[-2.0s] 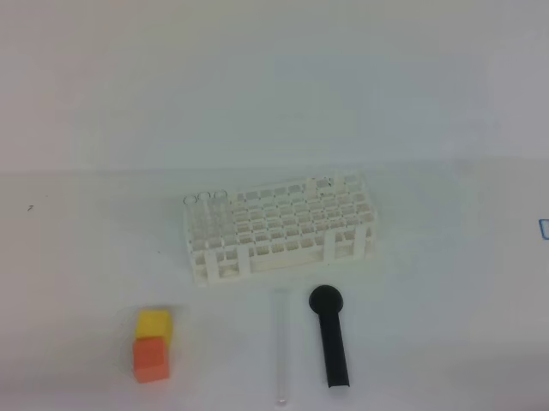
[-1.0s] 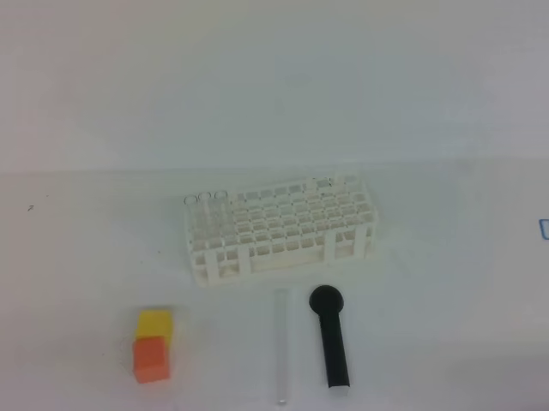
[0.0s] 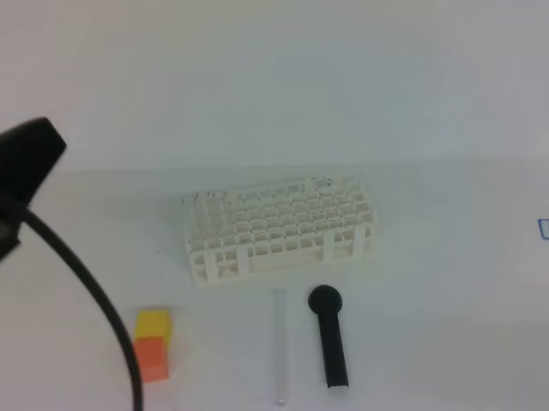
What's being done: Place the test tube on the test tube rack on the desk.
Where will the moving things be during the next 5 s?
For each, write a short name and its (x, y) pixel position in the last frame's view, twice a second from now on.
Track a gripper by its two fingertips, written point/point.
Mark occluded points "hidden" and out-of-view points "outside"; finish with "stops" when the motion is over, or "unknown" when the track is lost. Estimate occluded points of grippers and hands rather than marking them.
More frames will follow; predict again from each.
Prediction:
left gripper: (62, 144)/(46, 122) (164, 198)/(154, 180) (266, 253)/(262, 238) (312, 316)/(309, 303) (344, 273)/(341, 259) (353, 255)/(350, 239) (333, 284)/(317, 271) (292, 342)/(256, 336) (264, 377)/(215, 375) (283, 375)/(225, 371) (296, 369)/(249, 362)

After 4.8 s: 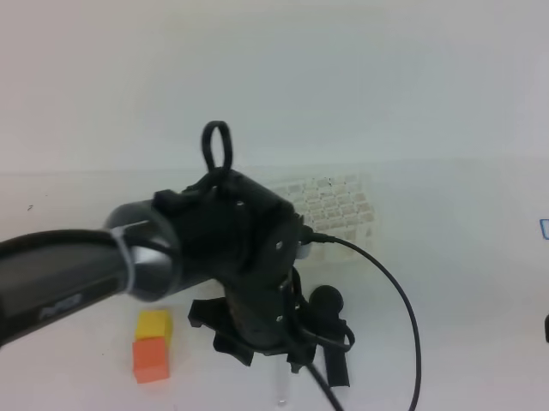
clear glass test tube: (281, 347) (282, 346) (283, 345) (293, 323) (345, 218) (391, 198) (431, 239) (413, 291) (323, 314) (326, 324) (323, 327)
left gripper: (297, 368)/(245, 360) (294, 371)/(254, 364) (291, 373)/(262, 368) (297, 356)/(279, 351) (341, 260)/(326, 251) (393, 252)/(376, 238) (442, 305)/(423, 283) (419, 347)/(402, 323) (339, 358)/(320, 340) (345, 372)/(324, 353) (347, 374)/(324, 356)
right gripper: (546, 336)/(547, 320) (544, 345)/(546, 328) (542, 353)/(545, 337) (540, 360)/(544, 343) outside outside (520, 314)/(530, 287) (486, 266)/(509, 222) (399, 309)/(414, 264) (350, 345)/(360, 288) (328, 345)/(332, 291)

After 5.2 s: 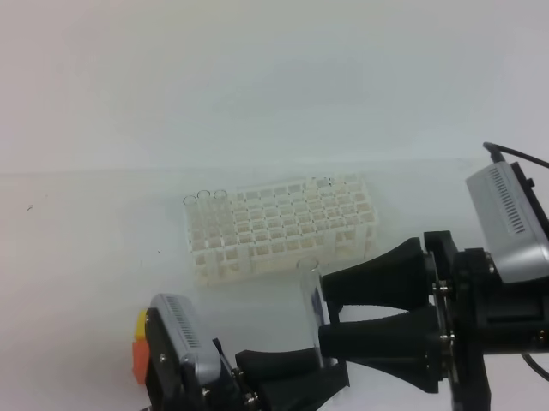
clear glass test tube: (320, 327) (321, 338) (330, 346) (329, 344) (332, 319) (360, 252) (409, 184) (407, 199) (404, 210) (405, 215) (407, 213)
left gripper: (347, 372)/(322, 355) (349, 382)/(325, 364) (353, 393)/(331, 372) (354, 394)/(331, 374) (348, 385)/(320, 366) (332, 390)/(310, 373) (316, 374)/(309, 361) (292, 334)/(285, 324) (242, 298)/(234, 291) (231, 297)/(223, 290) (208, 314)/(200, 306)
right gripper: (320, 341)/(322, 289) (314, 339)/(316, 293) (311, 333)/(318, 289) (310, 330)/(316, 297) (314, 300)/(320, 277) (346, 231)/(355, 207) (390, 162)/(406, 139) (386, 179)/(401, 155) (383, 191)/(397, 166) (383, 197)/(397, 172) (385, 195)/(399, 170)

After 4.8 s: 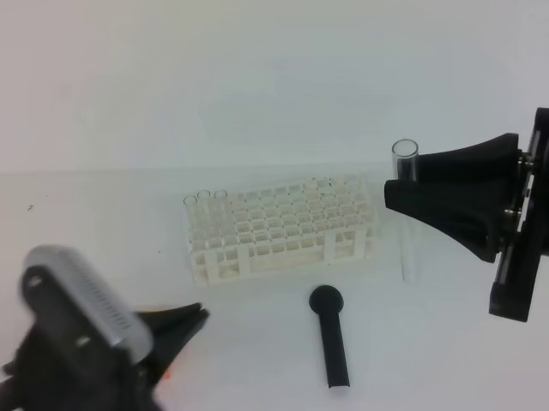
clear glass test tube: (407, 212) (407, 214) (389, 240) (422, 219) (456, 198) (490, 177) (402, 182) (313, 186) (243, 193) (244, 207) (244, 219)
right gripper: (385, 194)/(399, 170) (384, 196)/(398, 171) (365, 221)/(377, 197) (399, 199)/(414, 180) (433, 178)/(451, 163) (468, 157)/(489, 146) (383, 161)/(403, 151) (298, 165)/(316, 156) (229, 172)/(249, 161) (225, 186)/(259, 167) (266, 149)/(300, 130)

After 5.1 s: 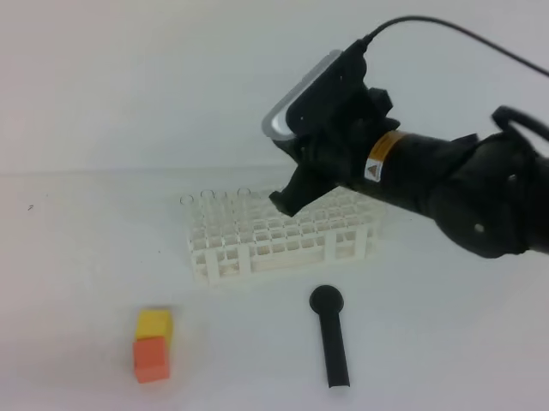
right gripper: (275, 140)/(309, 122) (457, 88)/(489, 77) (504, 132)/(532, 125) outside outside outside outside outside outside outside outside

